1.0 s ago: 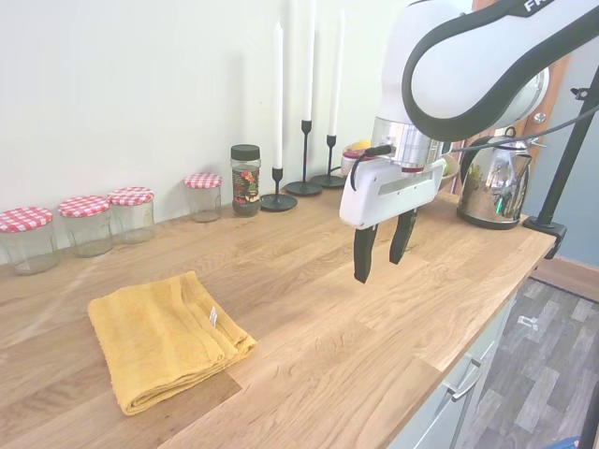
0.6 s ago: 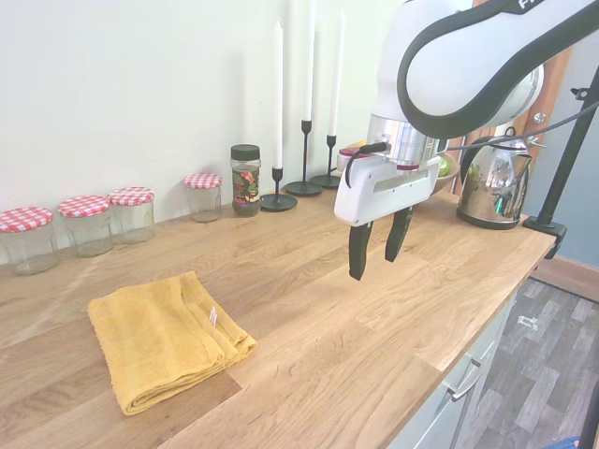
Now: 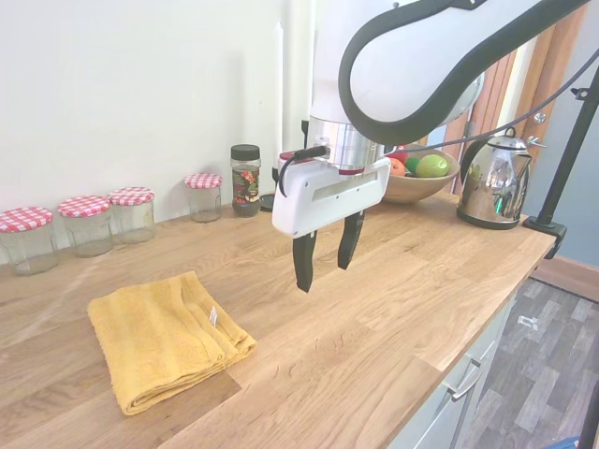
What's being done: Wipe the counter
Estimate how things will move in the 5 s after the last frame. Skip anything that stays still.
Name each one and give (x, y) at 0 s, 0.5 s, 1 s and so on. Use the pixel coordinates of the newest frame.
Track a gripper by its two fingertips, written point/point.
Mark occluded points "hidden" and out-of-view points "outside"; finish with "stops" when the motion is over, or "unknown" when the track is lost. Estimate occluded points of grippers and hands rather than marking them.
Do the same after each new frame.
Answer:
folded yellow towel: (165, 339) (165, 339) (165, 339) (165, 339) (164, 338) (163, 336) (172, 329) (179, 325) (182, 322) (196, 309) (252, 280)
robot gripper: (305, 291)/(343, 268) (251, 295)/(293, 268) (211, 309)/(255, 277) (189, 330)/(234, 292) (184, 338)/(226, 301) (182, 337)/(223, 302) (190, 329)/(217, 300) (199, 322)/(211, 303) (206, 316)/(212, 302) (218, 303)/(226, 290) (270, 278)/(277, 266)

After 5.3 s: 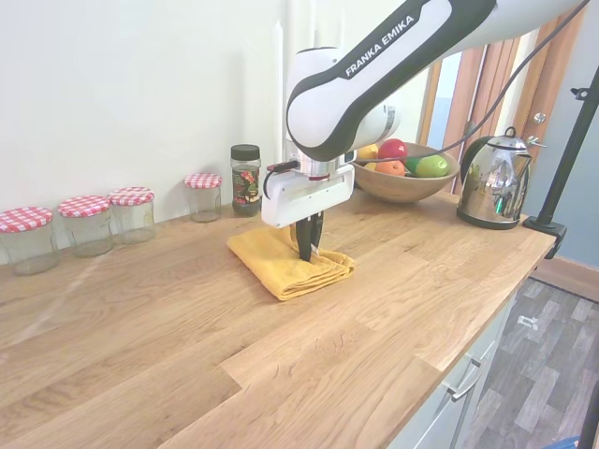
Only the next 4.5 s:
folded yellow towel: (291, 261) (344, 244) (368, 237) (356, 244) (307, 270) (257, 303) (230, 319) (209, 330) (203, 333) (197, 337)
robot gripper: (306, 261)/(314, 251) (358, 245)/(366, 236) (380, 240)/(389, 231) (369, 246)/(377, 236) (324, 271)/(332, 260) (278, 299)/(285, 287) (253, 313)/(260, 300) (233, 324)/(240, 310) (227, 327)/(243, 307) (220, 331)/(246, 304)

